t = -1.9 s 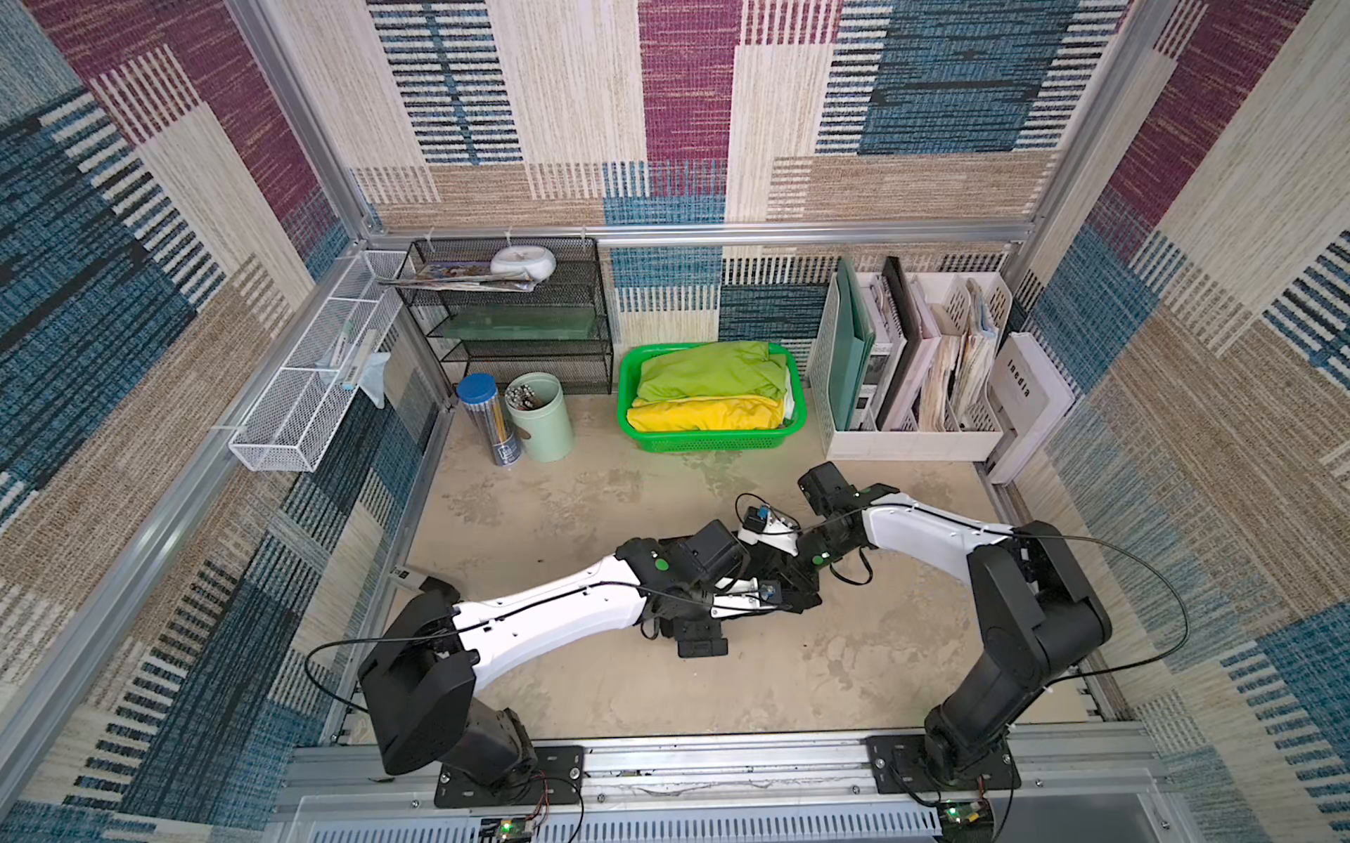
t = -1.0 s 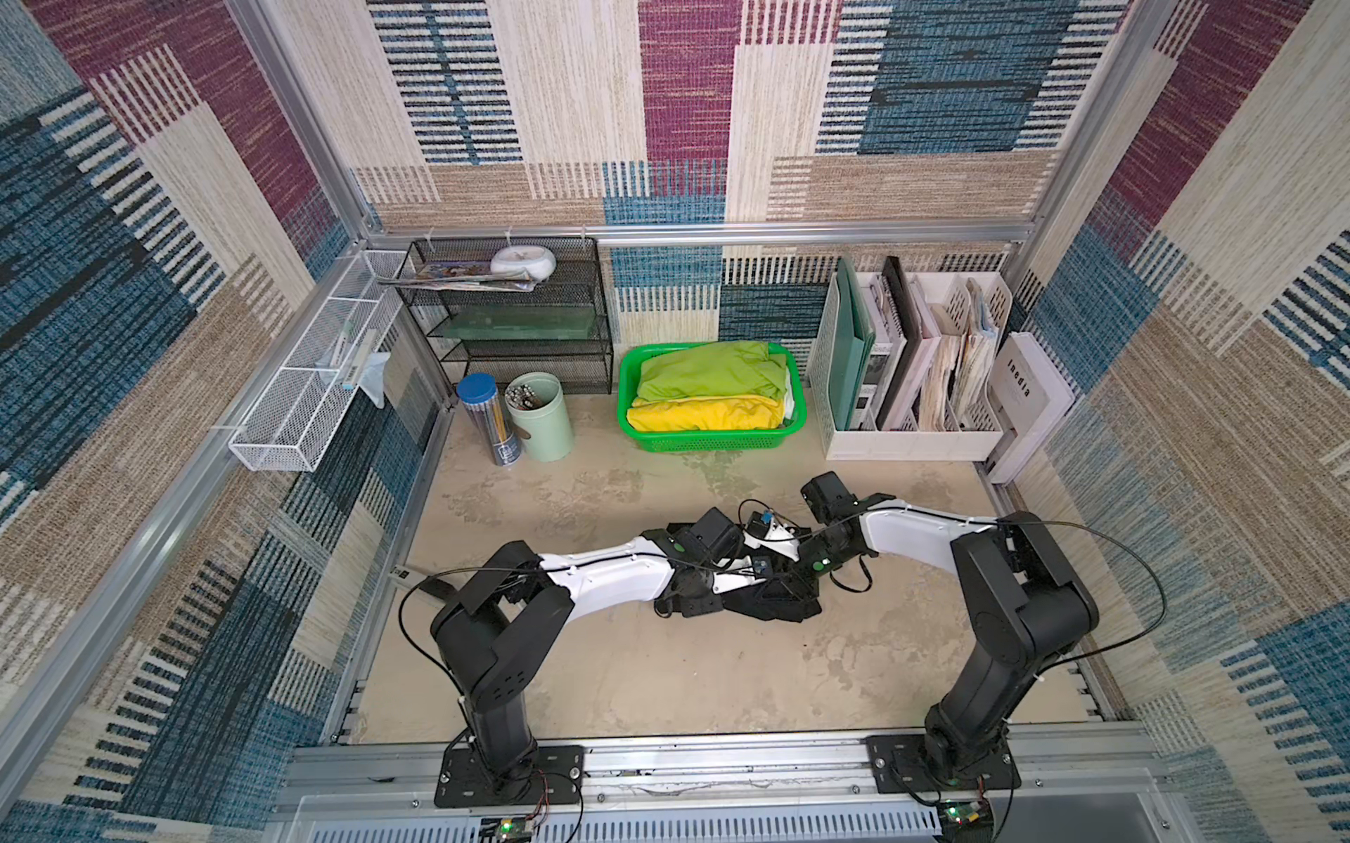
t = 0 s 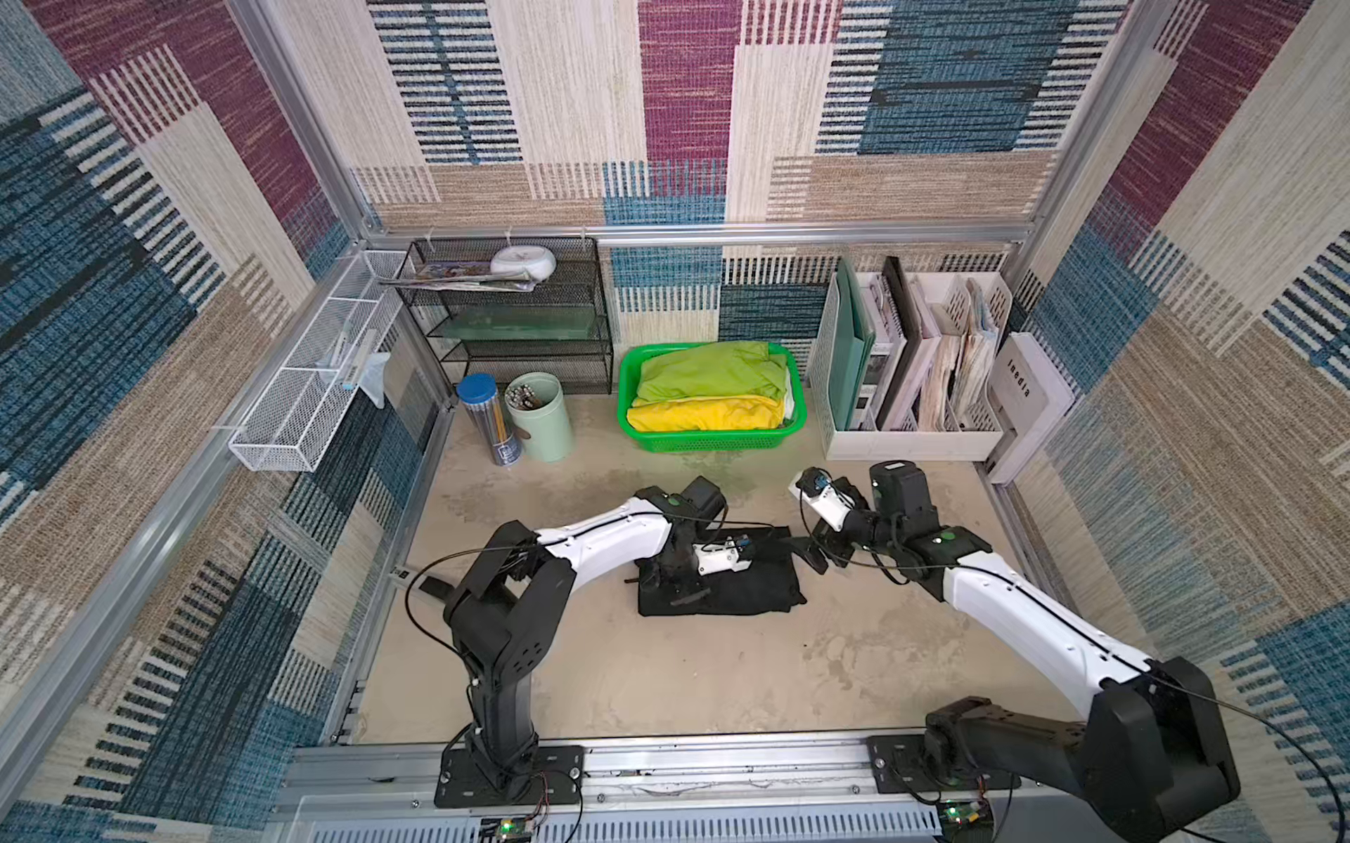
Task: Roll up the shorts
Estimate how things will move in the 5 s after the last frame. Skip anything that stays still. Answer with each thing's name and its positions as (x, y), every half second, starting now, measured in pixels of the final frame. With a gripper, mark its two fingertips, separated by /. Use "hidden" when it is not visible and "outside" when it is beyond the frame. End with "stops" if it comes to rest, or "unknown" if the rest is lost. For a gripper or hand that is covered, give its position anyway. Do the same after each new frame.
black shorts: (721, 575) (717, 575) (717, 575) (715, 575) (717, 575) (723, 576) (722, 579) (723, 579) (725, 539) (730, 438) (727, 365)
robot's left gripper: (693, 589)/(697, 601) (691, 592)/(696, 601) (693, 596)/(699, 602) (693, 599)/(700, 605) (669, 561)/(692, 596) (659, 554)/(682, 603) (663, 556)/(685, 605) (675, 583)/(680, 594) (678, 530)/(684, 541) (687, 407)/(694, 419) (665, 297)/(675, 307)
robot's right gripper: (783, 541)/(811, 497) (783, 559)/(803, 501) (763, 619)/(762, 559) (752, 598)/(751, 568) (756, 583)/(755, 575) (755, 586)/(755, 579) (756, 590)/(756, 582) (755, 590)/(755, 583) (756, 534)/(758, 526) (770, 398)/(774, 391) (758, 299)/(763, 291)

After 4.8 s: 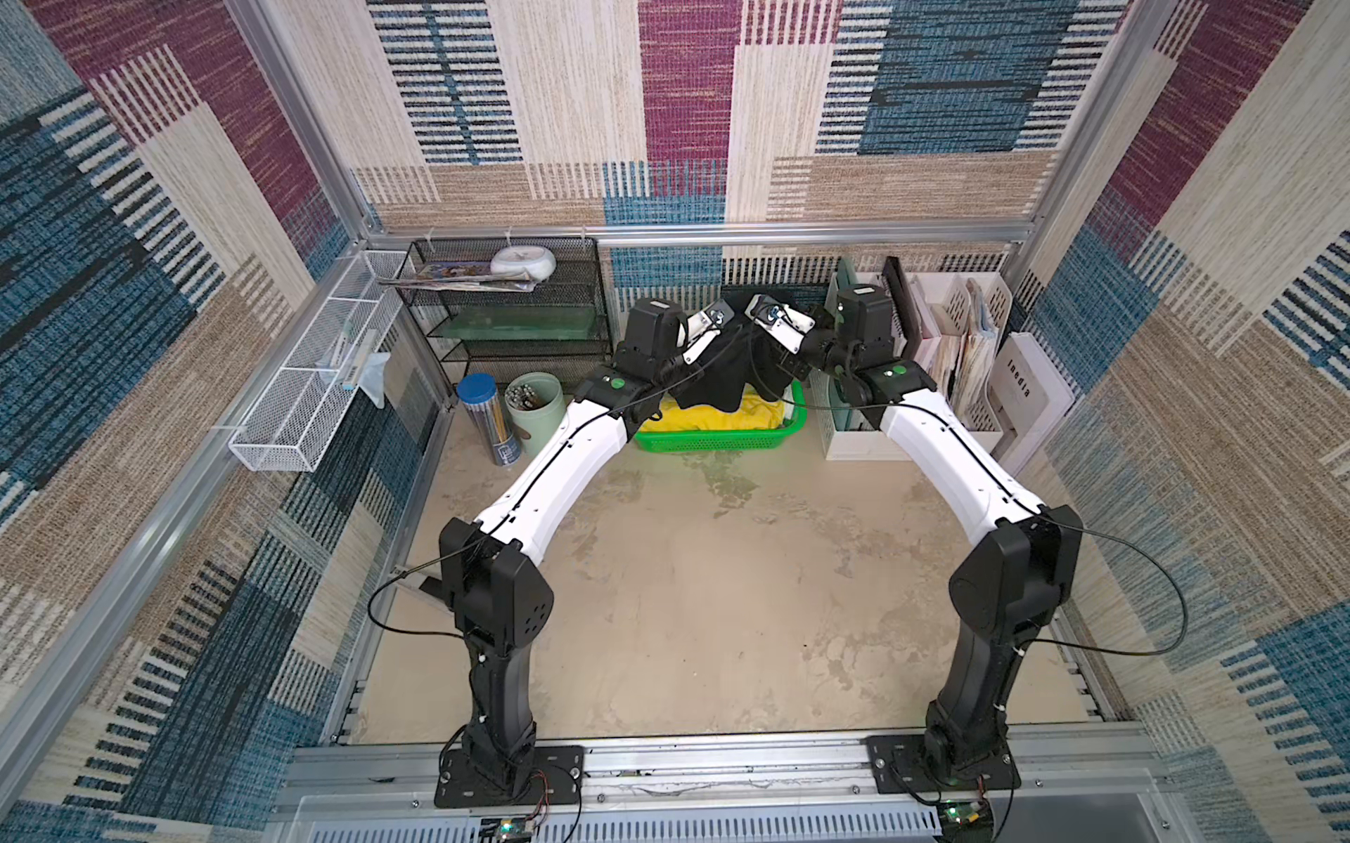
black shorts: (730, 369) (723, 360) (709, 394) (707, 394) (711, 394) (716, 396) (721, 397) (720, 397) (712, 395) stops
robot's left gripper: (675, 332)/(685, 343) (666, 336)/(674, 345) (662, 392)/(668, 401) (633, 378)/(661, 409) (659, 350)/(675, 364) (716, 377)/(717, 378) (706, 398)/(707, 399) (704, 398)/(705, 399) (695, 374)/(719, 386) (703, 312)/(741, 336) (610, 339)/(667, 362)
robot's right gripper: (768, 327)/(773, 320) (748, 335)/(751, 328) (738, 390)/(740, 384) (746, 403)/(748, 397) (747, 400)/(750, 395) (748, 401)/(750, 395) (746, 396)/(758, 372) (758, 393)/(772, 361) (778, 358)/(804, 324) (798, 348)/(831, 314) (812, 359)/(853, 332)

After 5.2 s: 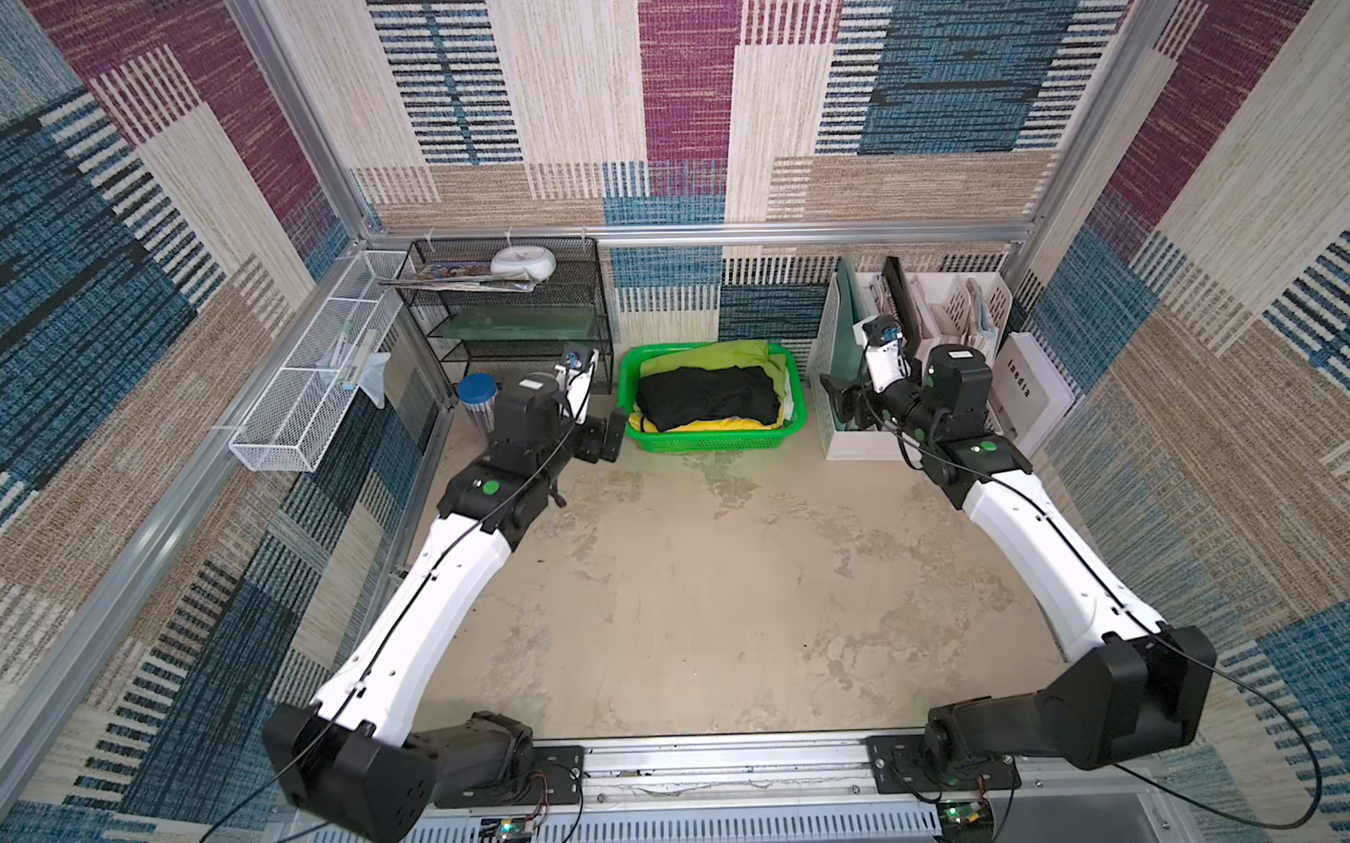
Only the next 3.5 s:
robot's left gripper: (558, 390)/(620, 409) (500, 513)/(559, 512) (493, 521)/(544, 514) (508, 511)/(560, 507) stops
robot's right gripper: (823, 376)/(866, 353) (836, 432)/(881, 413) (866, 481)/(916, 475) (886, 493)/(937, 496) stops

